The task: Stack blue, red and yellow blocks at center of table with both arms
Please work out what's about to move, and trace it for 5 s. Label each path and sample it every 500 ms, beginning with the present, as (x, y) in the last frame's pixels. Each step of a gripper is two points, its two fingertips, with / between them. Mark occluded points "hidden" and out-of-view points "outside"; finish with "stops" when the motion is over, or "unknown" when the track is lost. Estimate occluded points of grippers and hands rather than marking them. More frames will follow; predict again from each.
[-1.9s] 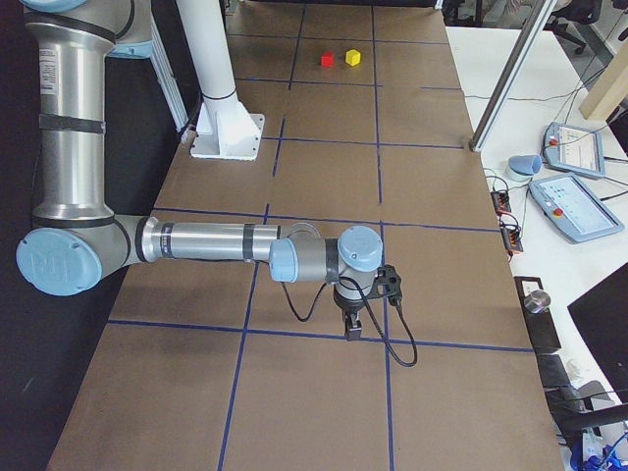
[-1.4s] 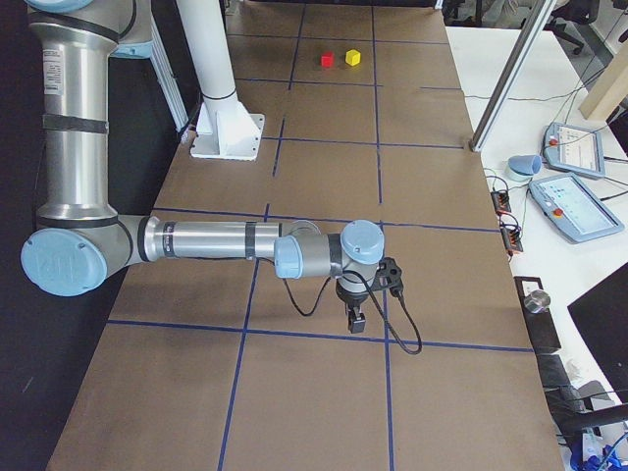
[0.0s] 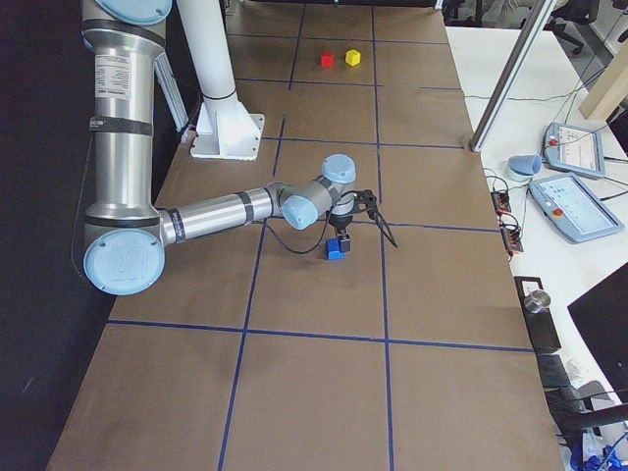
blue block: (335, 249) (335, 251) (339, 237) (345, 215) (352, 194) (351, 151) (346, 138) stops
robot's right gripper: (337, 228)/(343, 251) (331, 238)/(337, 260) (328, 240)/(334, 260) (333, 237)/(337, 249) (348, 195)/(349, 208) (348, 147)/(347, 157) (344, 131)/(342, 140) (342, 134)/(341, 142) (341, 136)/(340, 146) (347, 124)/(346, 139) (371, 126)/(371, 142)

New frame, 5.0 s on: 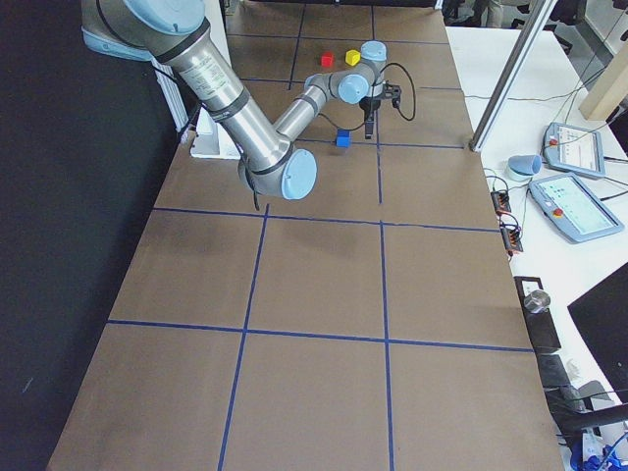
red block: (327, 60) (327, 60) (327, 60) (327, 60) (327, 60) (327, 60) (327, 60) (327, 60) (327, 60) (330, 72) (335, 87)
robot's left gripper: (336, 2)/(334, 8) (342, 1)/(339, 8) outside/(350, 6) (357, 9)/(351, 16) (342, 35)/(339, 43) (333, 51)/(330, 59) (327, 56)/(324, 64) (326, 59)/(323, 66) (326, 60)/(324, 65) (332, 62)/(330, 67) (334, 82)/(333, 89)
robot's right gripper: (368, 124)/(368, 140) (395, 170)/(403, 189) (377, 247)/(392, 272) (341, 303)/(354, 335) (338, 306)/(350, 339) (337, 308)/(348, 341) stops

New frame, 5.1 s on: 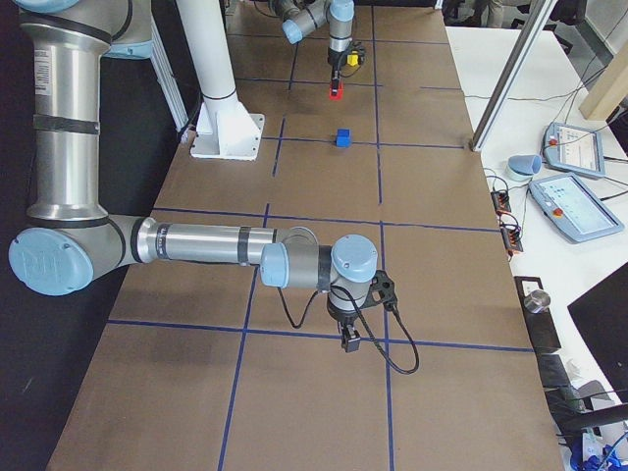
red block: (336, 91) (341, 119) (342, 123) (343, 125) stops
robot's left gripper: (334, 89)/(334, 96) (339, 116)/(340, 124) (340, 123)/(341, 131) (341, 124)/(341, 132) (342, 125)/(343, 133) (342, 126)/(343, 135) (344, 120)/(344, 133) (349, 98)/(348, 109) (353, 60)/(346, 69) (356, 39)/(344, 45) (359, 44)/(346, 49)

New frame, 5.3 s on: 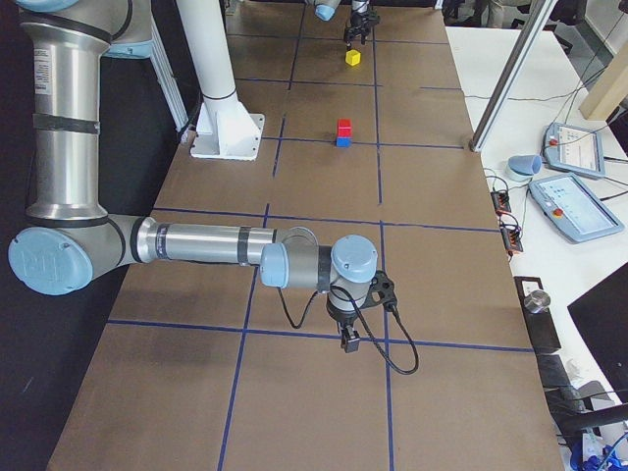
yellow block: (352, 57) (352, 57) (352, 57) (352, 57) (351, 58) (353, 62) (356, 68) (356, 82) (352, 93) (349, 103) (345, 113)
robot's left gripper: (360, 46)/(347, 52) (360, 49)/(347, 54) (358, 50)/(347, 56) (356, 54)/(345, 60) (353, 58)/(344, 63) (352, 61)/(345, 64) (356, 63)/(353, 68) (355, 84)/(354, 90) (343, 103)/(344, 110) (339, 116)/(339, 125) (341, 117)/(341, 126)

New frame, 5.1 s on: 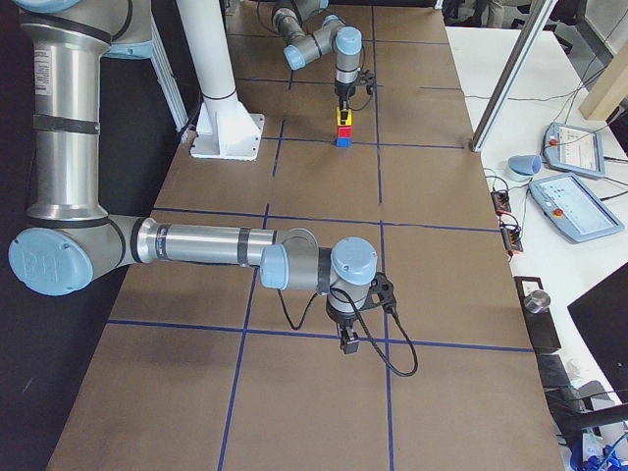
robot's left gripper: (342, 116)/(342, 125) (342, 116)/(343, 125) (342, 112)/(343, 125) (348, 97)/(349, 110) (357, 64)/(353, 75) (361, 28)/(355, 37) (352, 5)/(347, 13) (341, 0)/(337, 8) (336, 0)/(333, 8) stops

